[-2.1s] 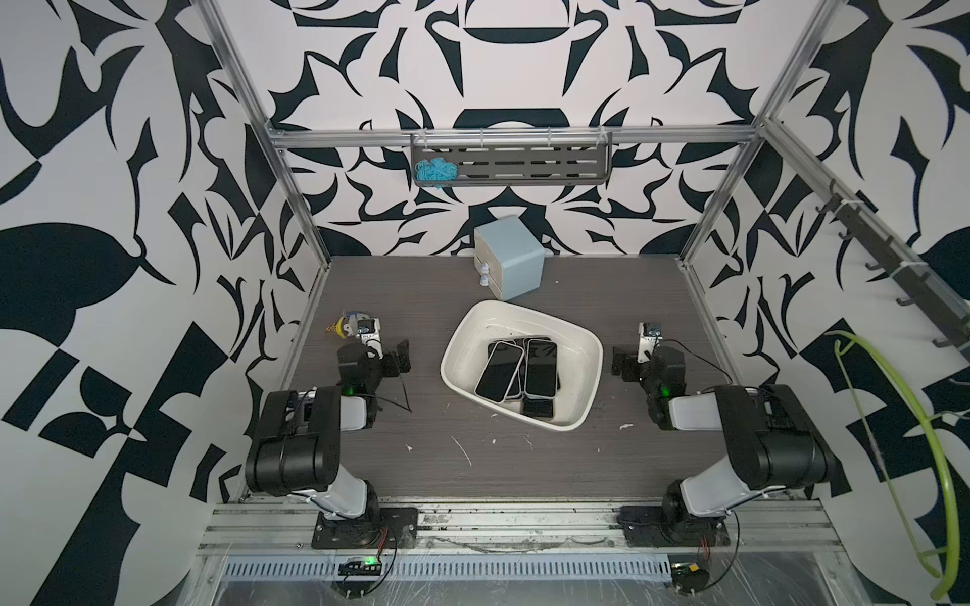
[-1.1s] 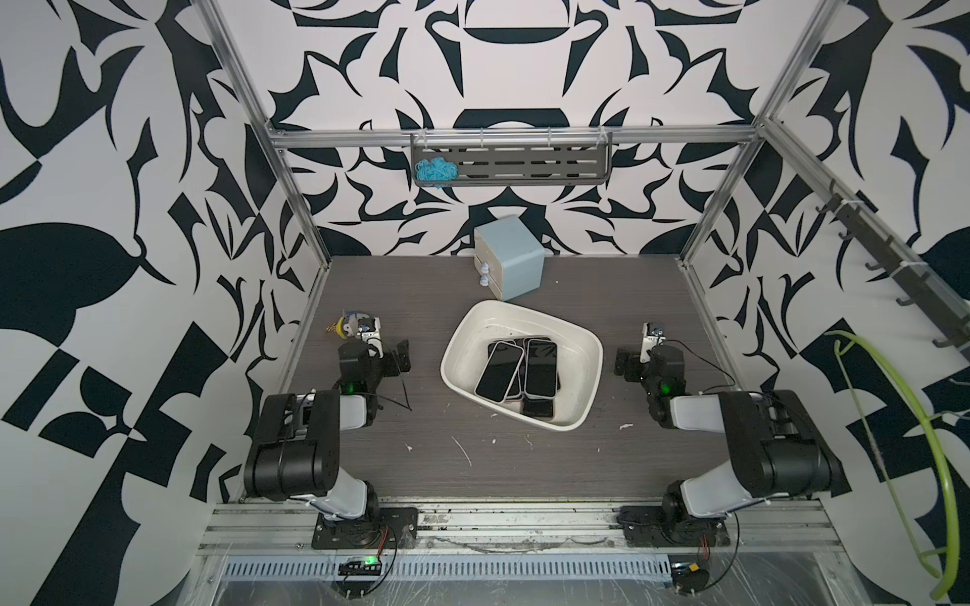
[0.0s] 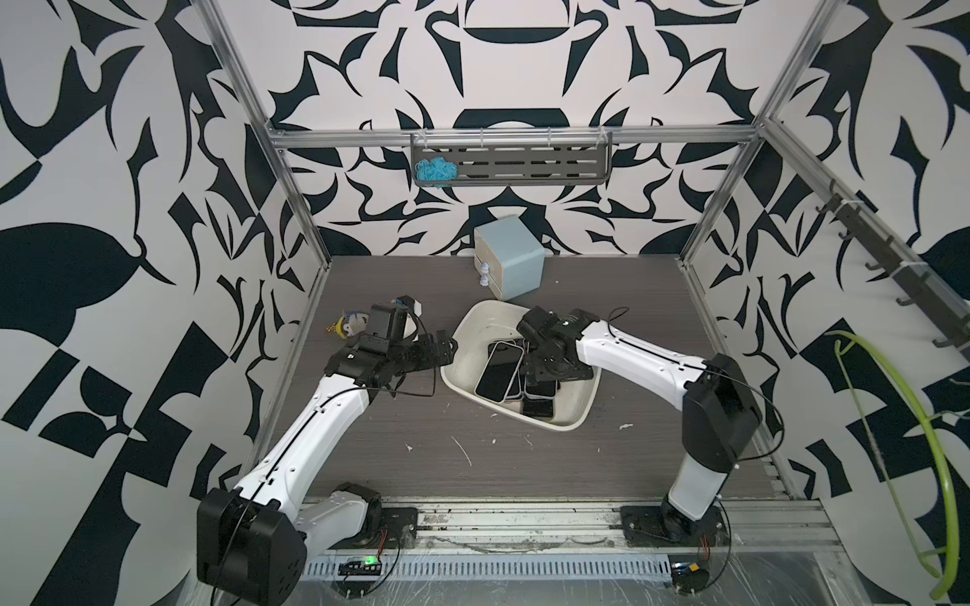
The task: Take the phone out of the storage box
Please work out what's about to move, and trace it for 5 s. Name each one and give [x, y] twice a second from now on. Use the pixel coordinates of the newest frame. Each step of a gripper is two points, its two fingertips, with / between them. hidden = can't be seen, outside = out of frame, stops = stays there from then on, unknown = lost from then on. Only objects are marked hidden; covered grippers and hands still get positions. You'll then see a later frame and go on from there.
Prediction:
white storage box: [521, 364] [521, 364] [521, 364] [521, 364] [521, 364] [521, 364] [521, 364] [520, 363] [497, 356] [492, 355] [488, 355]
black phone with light rim: [541, 368] [541, 368] [541, 368] [545, 365] [554, 356] [603, 379] [627, 403] [624, 412] [597, 380] stops
black phone with white rim: [499, 371] [499, 371] [499, 371] [499, 371] [499, 371] [499, 371] [499, 371] [497, 371] [476, 368] stops
black phone with pinkish rim: hidden hidden hidden hidden [541, 364] [541, 364] [541, 364] [540, 363] [517, 353] [512, 352] [508, 351]
black phone with light rim: [529, 365] [529, 365] [529, 365] [529, 365] [529, 365] [529, 365] [529, 365] [527, 365] [505, 358] [501, 356] [497, 355]
black phone with white rim: [508, 370] [508, 370] [508, 370] [508, 370] [508, 370] [508, 370] [508, 370] [506, 369] [485, 364] hidden hidden
black phone with pinkish rim: hidden hidden hidden hidden [537, 368] [537, 368] [537, 368] [535, 367] [512, 358] stops
black phone: [538, 392] [538, 392] [538, 392] [538, 392] [538, 392] [538, 392] [538, 392] [537, 392] [517, 382] [513, 380] [509, 379]
robot's left gripper: [421, 353]/[455, 346] [419, 355]/[454, 347] [416, 359]/[451, 352] [414, 366]/[449, 357] [423, 366]/[456, 354] [446, 360]/[476, 349] [451, 358]/[482, 348] [447, 360]/[479, 350] [438, 357]/[471, 348] stops
robot's right gripper: [536, 376]/[575, 373] [524, 370]/[561, 367] [524, 370]/[558, 368] [528, 369]/[557, 369] [537, 353]/[567, 355] [594, 354]/[624, 364] [620, 413]/[653, 422] [606, 408]/[637, 414] [582, 381]/[611, 381] [574, 378]/[606, 377] [574, 358]/[613, 356]

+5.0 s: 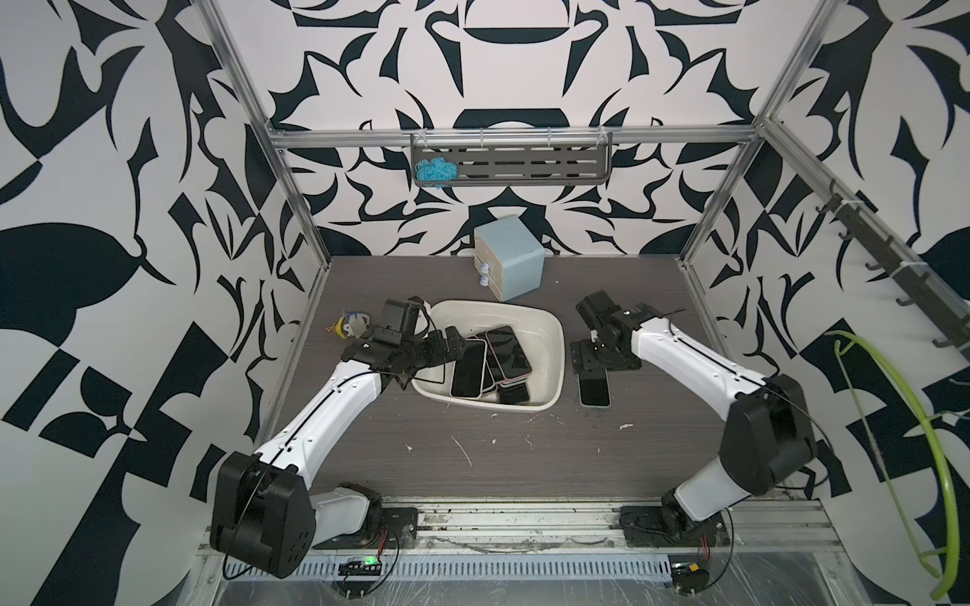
black phone with white rim: [470, 368] [470, 368] [470, 368] [470, 368] [469, 365] [471, 339] [517, 329] [591, 370] [582, 450] [538, 463] [501, 457]
robot's left gripper: [432, 355]/[465, 344] [451, 358]/[485, 357] [452, 357]/[486, 361] [455, 364]/[486, 371] [455, 362]/[483, 369] [456, 330]/[487, 335] [504, 320]/[536, 321] [577, 361]/[610, 366] [565, 441]/[600, 454] [521, 448]/[555, 459] [481, 444]/[514, 450]
robot's right gripper: [577, 364]/[616, 362] [544, 355]/[581, 357] [548, 368]/[585, 369] [550, 368]/[587, 370] [552, 373]/[589, 374] [549, 365]/[585, 366] [622, 325]/[661, 343] [652, 355]/[694, 378] [640, 366]/[681, 387] [629, 377]/[667, 396] [618, 367]/[655, 385]

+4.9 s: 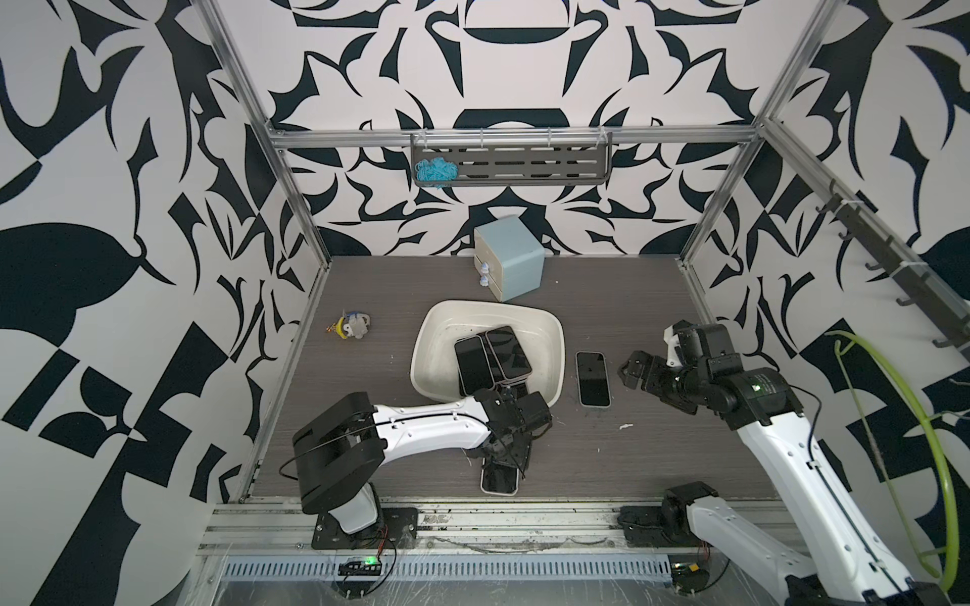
black phone with pinkish rim: [508, 351] [508, 351] [508, 351] [508, 351] [508, 351] [508, 351] [508, 351] [508, 351] [513, 346] [523, 328] [532, 328]
robot's left gripper: [485, 447]/[518, 454] [478, 438]/[511, 442] [480, 429]/[518, 434] [467, 411]/[509, 409] [435, 400]/[473, 387] stops
robot's right gripper: [619, 369]/[656, 386] [614, 361]/[651, 378] [607, 363]/[643, 378] [540, 373]/[577, 371] [504, 347]/[536, 337] [494, 350]/[523, 337] [492, 349]/[520, 338] [494, 358]/[522, 348] [497, 351]/[521, 343] [508, 329]/[533, 322] [514, 338]/[538, 336]

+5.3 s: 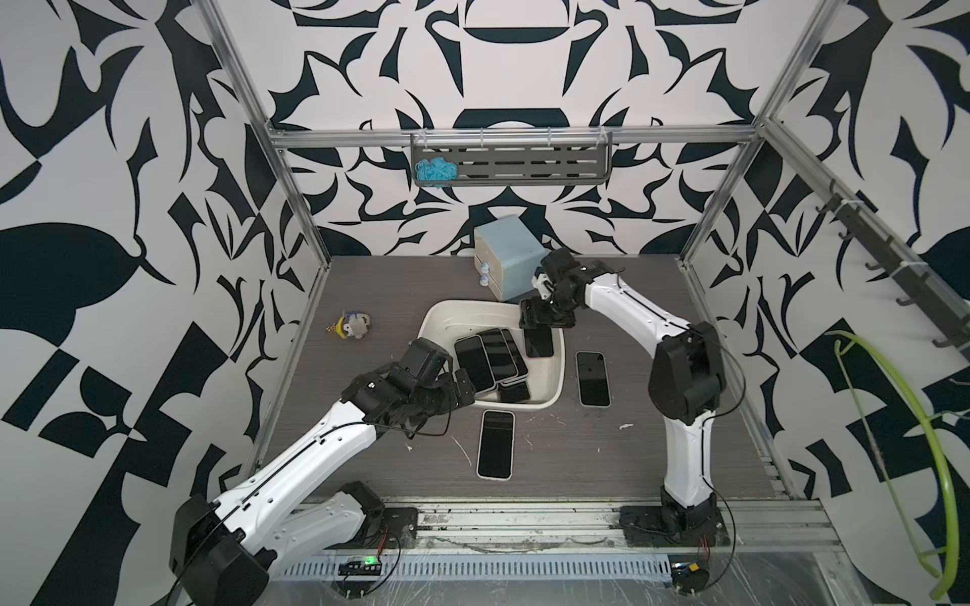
black phone with pinkish rim: [537, 329] [603, 340] [633, 376] stops
robot's left gripper: [436, 403]/[473, 389] [467, 369]/[504, 359] [464, 364]/[498, 352] [454, 370]/[488, 357] [450, 357]/[484, 345] [453, 364]/[487, 355] [459, 362]/[492, 355] [459, 360]/[488, 354] [457, 344]/[487, 338] [444, 354]/[474, 345] [440, 358]/[477, 351]
robot's right gripper: [525, 324]/[549, 324] [610, 329]/[637, 337] [618, 374]/[646, 379] [605, 367]/[638, 374] [600, 333]/[635, 341] [570, 326]/[605, 330] [573, 343]/[607, 348] [574, 351]/[608, 357] [566, 350]/[597, 357] [546, 351]/[574, 360] [533, 361]/[563, 367]

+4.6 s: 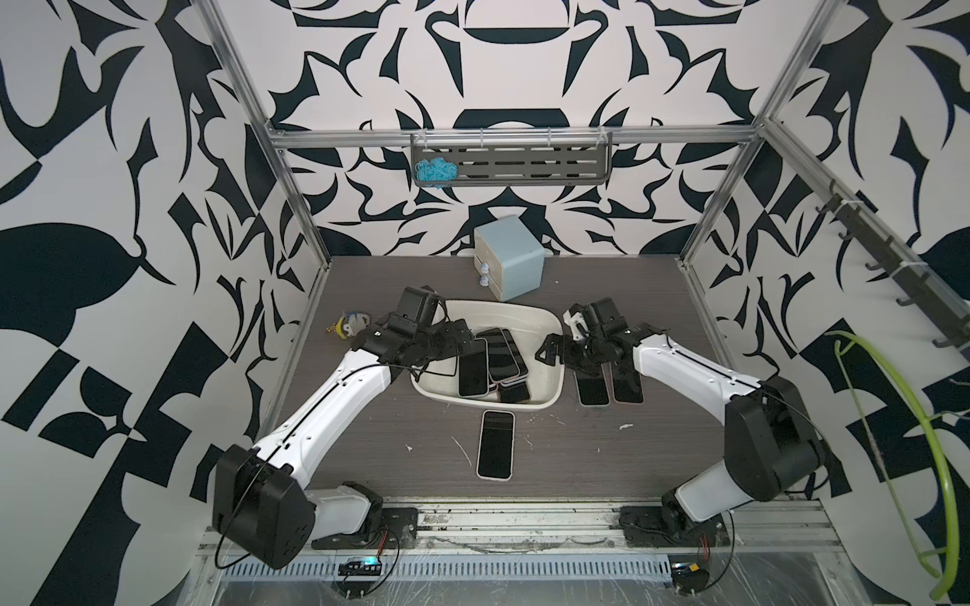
black phone with light rim: [473, 367] [473, 367] [473, 367] [473, 367] [473, 367] [470, 368] [474, 361] [457, 369] [437, 425] [447, 441] [454, 442]
robot's left gripper: [440, 347]/[471, 337] [441, 363]/[478, 359] [450, 359]/[486, 362] [457, 360]/[490, 365] [459, 358]/[491, 364] [459, 359]/[488, 363] [463, 349]/[492, 353] [448, 345]/[479, 348] [413, 417]/[447, 414] [433, 427]/[465, 426] [437, 426]/[474, 424]
robot's right gripper: [537, 357]/[566, 365] [537, 360]/[568, 366] [553, 366]/[585, 374] [546, 360]/[579, 368] [539, 356]/[572, 362] [539, 355]/[571, 361] [538, 353]/[570, 358] [533, 349]/[563, 354] [520, 351]/[549, 358] [510, 338]/[540, 346] [498, 341]/[532, 345]

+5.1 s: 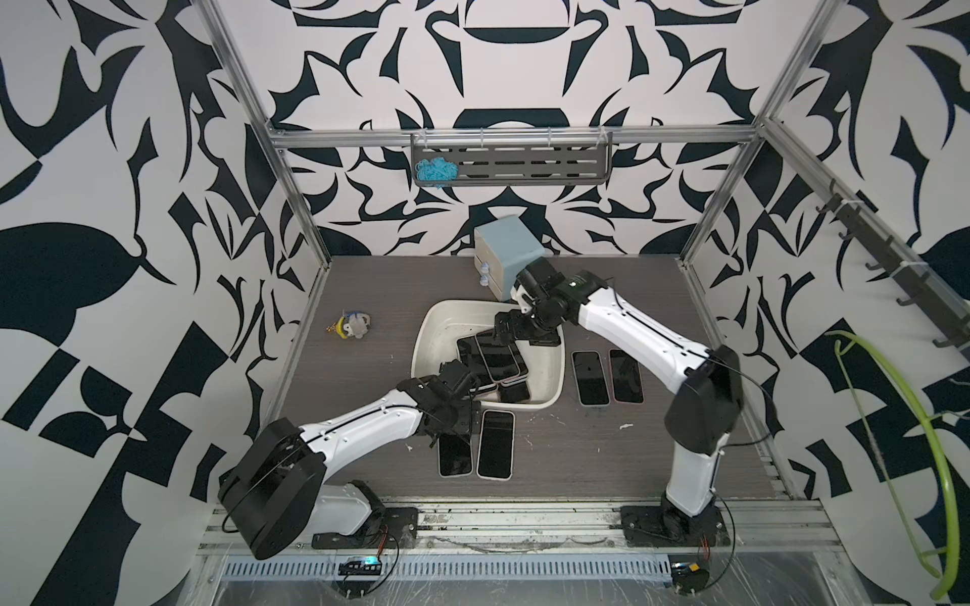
black phone with light rim: [497, 355] [497, 355] [494, 356] [493, 354] [498, 349] [502, 345] [503, 344] [503, 344] [503, 336] [514, 324] [562, 380]
robot's left gripper: [437, 420]/[476, 419] [432, 393]/[471, 390] [424, 398]/[463, 395] [425, 395]/[462, 392] [435, 390]/[471, 386] [439, 388]/[474, 382] [432, 391]/[467, 383] [426, 391]/[461, 383] [420, 387]/[455, 378] [421, 384]/[455, 372] [439, 373]/[468, 359]
robot's right gripper: [493, 343]/[528, 344] [486, 364]/[519, 355] [482, 367]/[513, 355] [482, 366]/[507, 355] [482, 341]/[509, 333] [486, 357]/[518, 345] [485, 348]/[515, 336] [488, 349]/[511, 339] [487, 336]/[512, 329] [498, 326]/[525, 322] [554, 371]/[585, 370]

